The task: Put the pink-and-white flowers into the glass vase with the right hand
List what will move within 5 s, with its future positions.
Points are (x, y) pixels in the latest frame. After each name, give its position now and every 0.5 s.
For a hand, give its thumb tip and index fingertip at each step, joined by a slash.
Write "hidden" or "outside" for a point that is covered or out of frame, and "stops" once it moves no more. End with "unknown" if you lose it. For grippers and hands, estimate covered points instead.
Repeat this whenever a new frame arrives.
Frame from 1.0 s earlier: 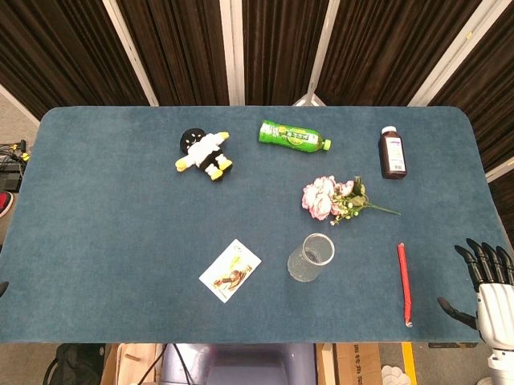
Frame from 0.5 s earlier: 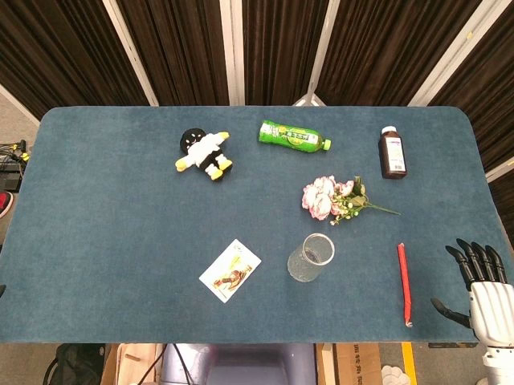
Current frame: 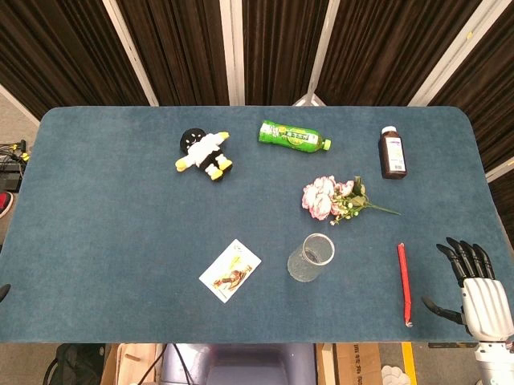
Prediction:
pink-and-white flower bouquet: (337, 199) (337, 199) (337, 199) (337, 199) (337, 199) (337, 199) (336, 200) (334, 199) (341, 174) (365, 142) (363, 159)
right robot hand: (423, 298)/(438, 245) (411, 265)/(426, 209) (379, 226)/(394, 173) (352, 220)/(354, 169) (342, 218)/(342, 171) (339, 212)/(337, 175) (337, 210)/(333, 181) (335, 208)/(333, 184) (349, 183)/(349, 164) (374, 163)/(375, 144) (367, 180)/(364, 155)

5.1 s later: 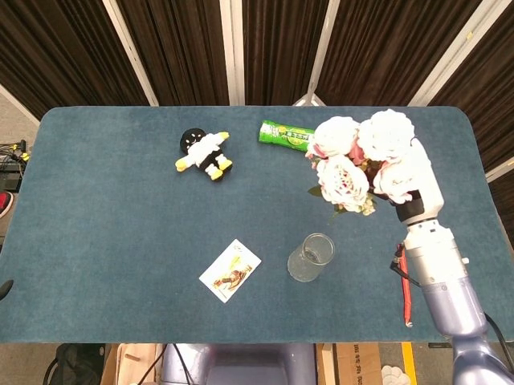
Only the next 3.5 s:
pink-and-white flower bouquet: (363, 163) (349, 178) (345, 193) (339, 217) (324, 241) (319, 258) (324, 258) (324, 258)
right robot hand: (365, 183)/(362, 157) (353, 198)/(347, 171) (349, 210)/(344, 184) (343, 230)/(335, 202) (333, 251)/(318, 208) (356, 271)/(347, 201) (399, 274)/(417, 207) (432, 271)/(463, 208)

